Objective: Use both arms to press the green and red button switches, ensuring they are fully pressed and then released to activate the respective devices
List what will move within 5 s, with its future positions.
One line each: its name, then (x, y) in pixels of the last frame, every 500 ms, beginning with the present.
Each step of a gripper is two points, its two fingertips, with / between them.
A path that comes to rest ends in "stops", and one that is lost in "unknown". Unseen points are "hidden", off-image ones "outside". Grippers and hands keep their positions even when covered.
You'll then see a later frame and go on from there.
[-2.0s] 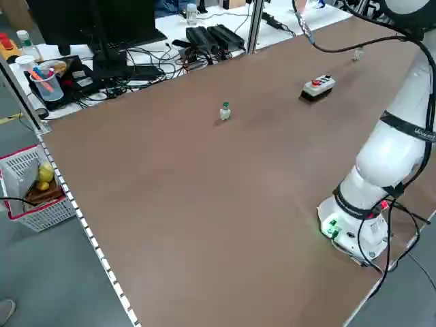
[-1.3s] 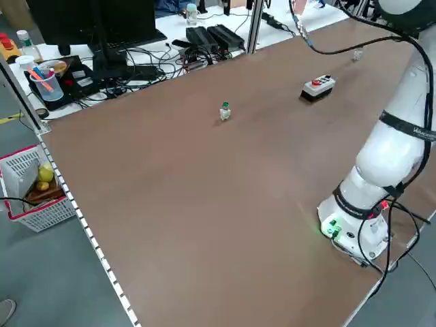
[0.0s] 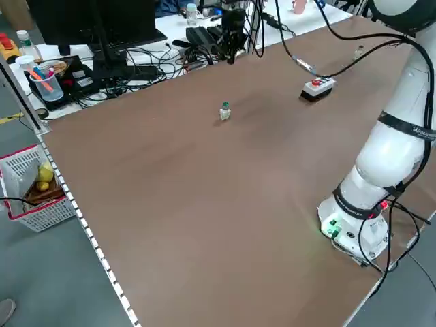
black robot gripper: (230, 64)/(232, 63) (228, 78)/(231, 78) (227, 89)/(229, 88) (225, 97)/(227, 96) (224, 101)/(227, 100) (224, 104)/(227, 103) stops

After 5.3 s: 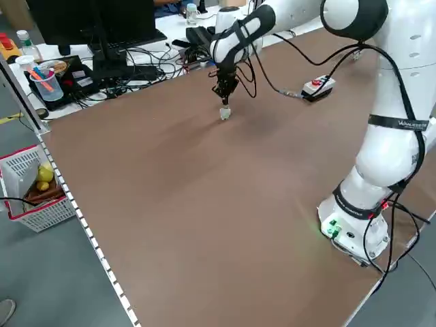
black robot gripper: (224, 105)/(227, 104) (224, 104)/(227, 104) (225, 104)/(227, 103) (225, 103)/(228, 102) (226, 90)/(230, 89) (227, 78)/(233, 75) (227, 62)/(236, 58) (224, 33)/(243, 27) (225, 24)/(245, 17) (227, 14)/(246, 7) (227, 14)/(247, 7)

